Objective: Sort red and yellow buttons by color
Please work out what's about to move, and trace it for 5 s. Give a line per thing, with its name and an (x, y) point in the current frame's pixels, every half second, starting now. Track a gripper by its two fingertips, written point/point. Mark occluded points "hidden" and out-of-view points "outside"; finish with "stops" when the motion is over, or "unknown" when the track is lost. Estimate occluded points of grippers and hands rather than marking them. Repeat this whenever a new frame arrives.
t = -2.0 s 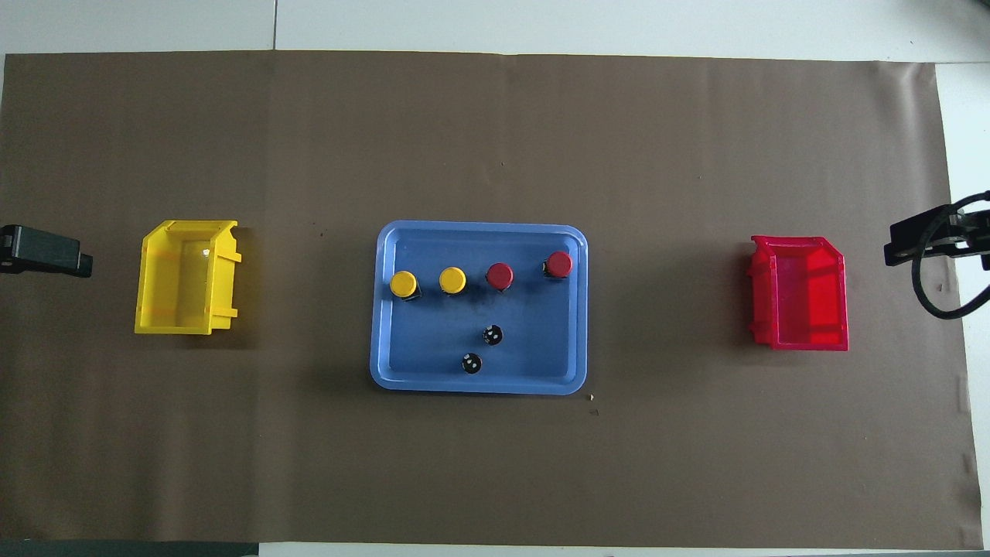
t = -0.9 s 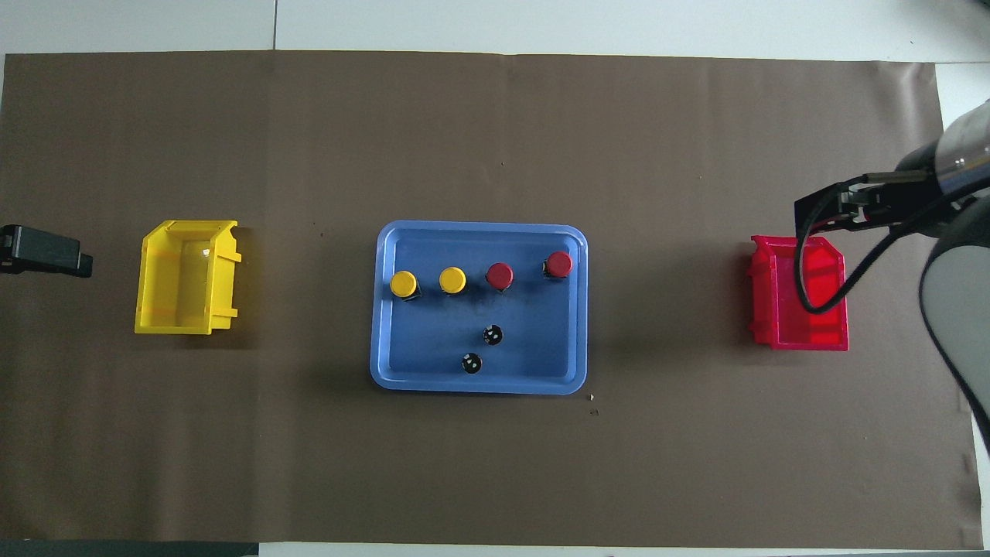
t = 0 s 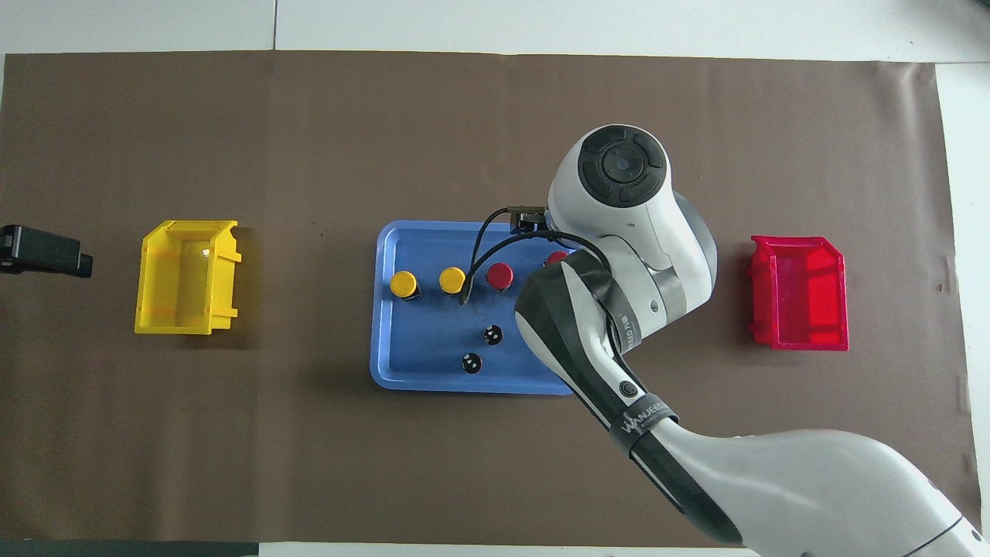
red button: (557, 265) (557, 265) hidden hidden hidden hidden hidden hidden (801, 322) stops
yellow button: (404, 285) (404, 285) (404, 285) (404, 285) (404, 285) (404, 285) (380, 282) (346, 277) (252, 264) (176, 269) (176, 293)
robot's left gripper: (81, 265)/outside (97, 268)/(10, 268) (95, 272)/(7, 272) (163, 261)/(83, 270) (357, 250)/(305, 264) (421, 272)/(375, 283) (418, 281)/(375, 291) (399, 278)/(374, 286) (249, 256)/(220, 257) (142, 259)/(113, 258) (174, 291)/(147, 291)
robot's right gripper: (592, 234)/(532, 229) (588, 251)/(534, 248) (577, 262)/(537, 260) (607, 230)/(580, 228) (803, 250)/(772, 252) (836, 288)/(808, 291) (821, 305)/(795, 307) (821, 311)/(796, 314) (834, 310)/(791, 315) (807, 247)/(745, 252) (572, 230)/(512, 224)

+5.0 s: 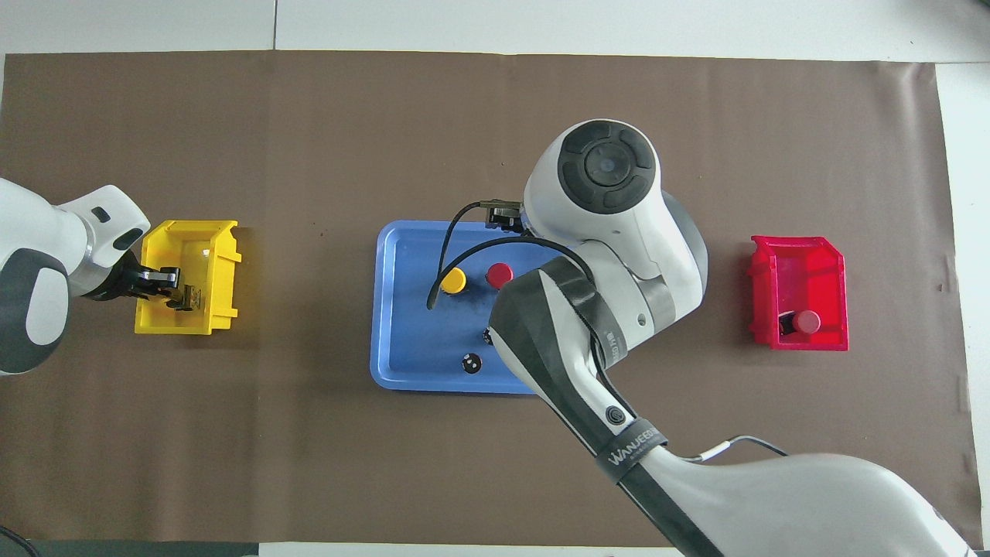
red button: (500, 275) (500, 275) hidden hidden hidden hidden hidden (809, 258) (805, 271) (801, 278) (801, 278)
yellow button: (452, 280) (452, 280) (452, 280) (452, 280) (452, 280) (452, 280) (452, 280) hidden (427, 263) (255, 230) (174, 229)
robot's left gripper: (175, 292)/(149, 292) (187, 298)/(154, 298) (148, 267)/(90, 267) (43, 254)/outside (146, 225)/(62, 228) (415, 243)/(356, 255) (468, 266)/(415, 278) (474, 276)/(433, 287) (452, 260)/(427, 268) (248, 217)/(219, 221) (158, 224)/(131, 225)
robot's right gripper: (566, 230)/(507, 224) (530, 247)/(478, 244) (523, 264)/(475, 262) (523, 276)/(485, 276) (538, 250)/(512, 248) (726, 226)/(696, 228) (826, 233)/(797, 237) (838, 249)/(811, 254) (821, 267)/(796, 271) (819, 273)/(784, 279) (906, 239)/(836, 251)

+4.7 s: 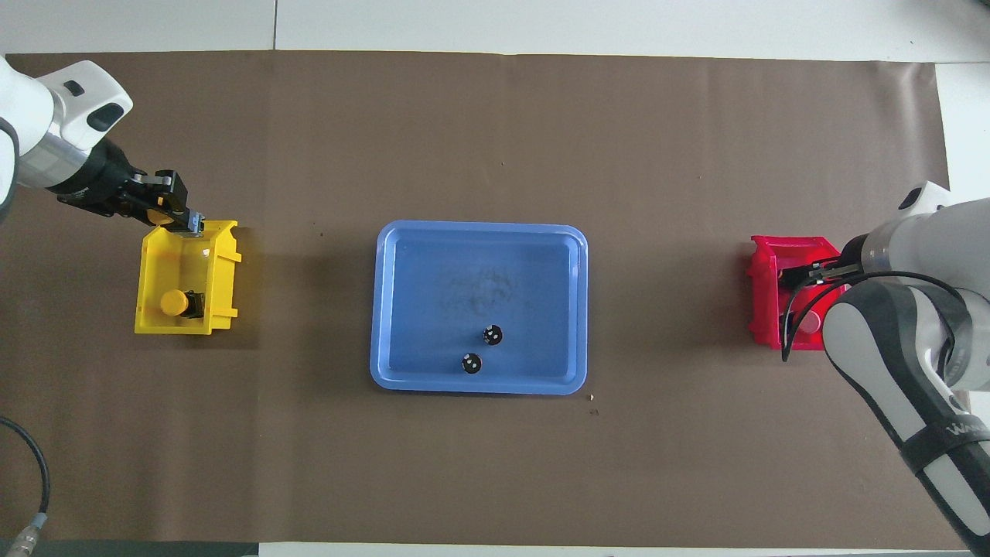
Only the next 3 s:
yellow button: (175, 218) (174, 236) (179, 250) stops
robot's left gripper: (180, 216)/(152, 217) (174, 234)/(148, 235) (183, 253)/(159, 254) (191, 257)/(161, 257) (181, 252)/(142, 253) (120, 217)/(48, 211) (97, 232)/(12, 219)
robot's right gripper: (843, 265)/(790, 275) (945, 240)/(864, 248) outside/(932, 250) outside/(951, 252) outside/(944, 253) outside/(940, 260) outside/(936, 262)

